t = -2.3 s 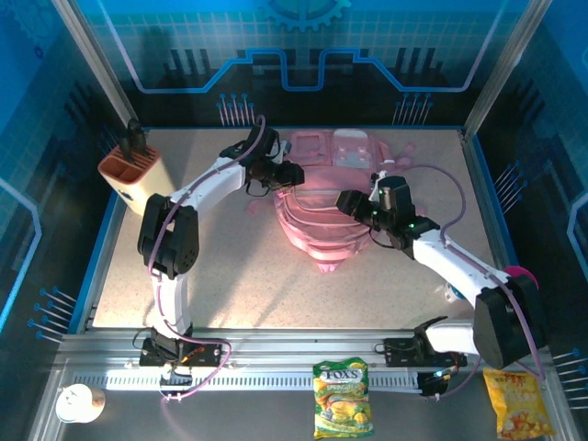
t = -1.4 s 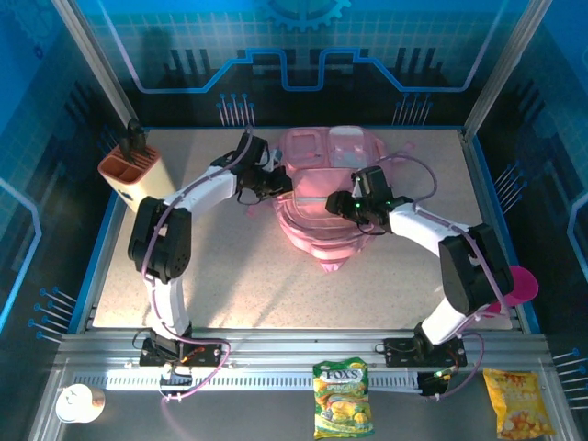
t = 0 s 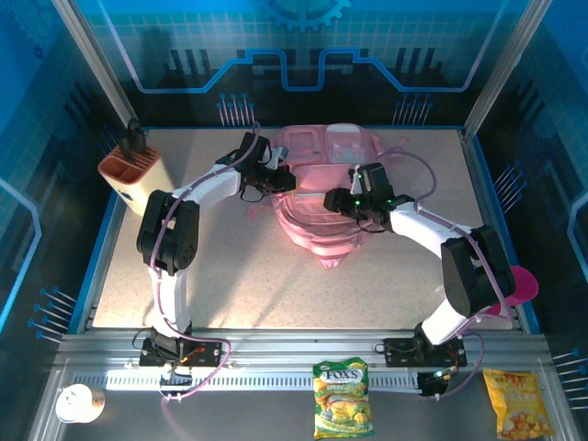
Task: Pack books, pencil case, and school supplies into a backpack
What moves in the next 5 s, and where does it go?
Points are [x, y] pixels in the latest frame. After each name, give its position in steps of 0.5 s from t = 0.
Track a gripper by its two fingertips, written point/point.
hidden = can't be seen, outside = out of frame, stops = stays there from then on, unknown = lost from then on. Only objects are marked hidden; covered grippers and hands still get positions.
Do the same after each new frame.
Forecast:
pink backpack: [330, 189] [313, 190] [298, 190] stops
robot's left gripper: [303, 188]/[303, 188] [289, 204]/[290, 204] [289, 207]/[289, 206] [290, 208]/[290, 207] [290, 207]/[290, 207] [290, 207]/[290, 207] [291, 207]/[291, 207] [290, 207]/[290, 206] [288, 206]/[288, 206] [281, 208]/[286, 201] [281, 202]/[284, 197]
robot's right gripper: [329, 198]/[342, 203] [318, 196]/[331, 199] [318, 193]/[332, 196] [285, 222]/[297, 226] [277, 218]/[286, 222] [279, 218]/[285, 220] [282, 218]/[287, 220] [286, 219]/[287, 220] [316, 230]/[319, 230] [289, 220]/[301, 221] [284, 217]/[295, 218]

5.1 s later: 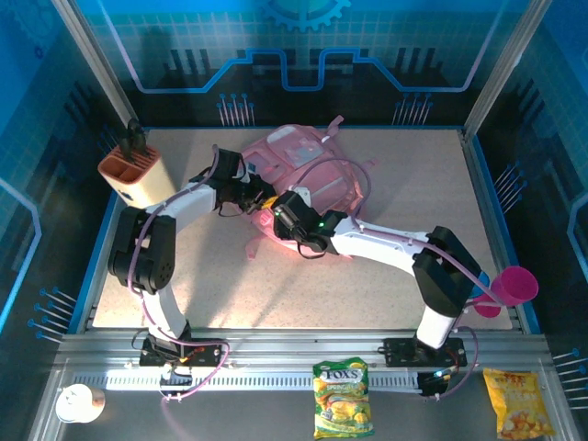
pink backpack: [300, 189] [300, 189] [300, 189] [300, 189] [301, 189] [297, 189] [280, 189] [278, 191] [279, 190] [282, 189] [283, 187]
robot's left gripper: [282, 200]/[284, 198] [283, 198]/[284, 198] [283, 198]/[283, 198] [283, 198]/[283, 198] [283, 198]/[283, 198] [278, 201]/[283, 194] [259, 220]/[265, 209] [263, 215]/[263, 214] [263, 210]/[263, 210] [262, 209]/[262, 209] [263, 204]/[263, 204]
robot's right gripper: [282, 217]/[293, 219] [282, 219]/[292, 220] [283, 219]/[289, 219] [292, 220]/[293, 221] [316, 228]/[317, 228] [325, 215]/[326, 215] [283, 218]/[284, 218] [283, 220]/[284, 220] [322, 211]/[322, 211] [332, 195]/[332, 194] [330, 187]/[330, 187]

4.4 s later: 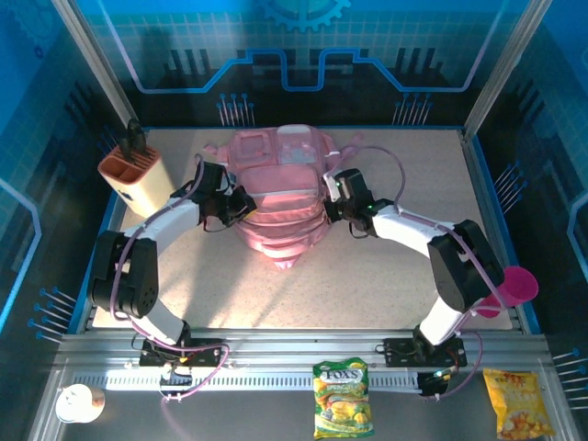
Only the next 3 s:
robot's left gripper: [262, 209]/[262, 209] [262, 204]/[263, 204] [246, 208]/[262, 202] [189, 221]/[219, 210] [186, 215]/[218, 210] [201, 209]/[230, 209] [198, 204]/[228, 203]
robot's right gripper: [332, 199]/[332, 198] [329, 186]/[330, 186] [355, 187]/[381, 187] [400, 201]/[435, 209] [393, 211]/[426, 213] [385, 206]/[417, 206] [386, 204]/[418, 204]

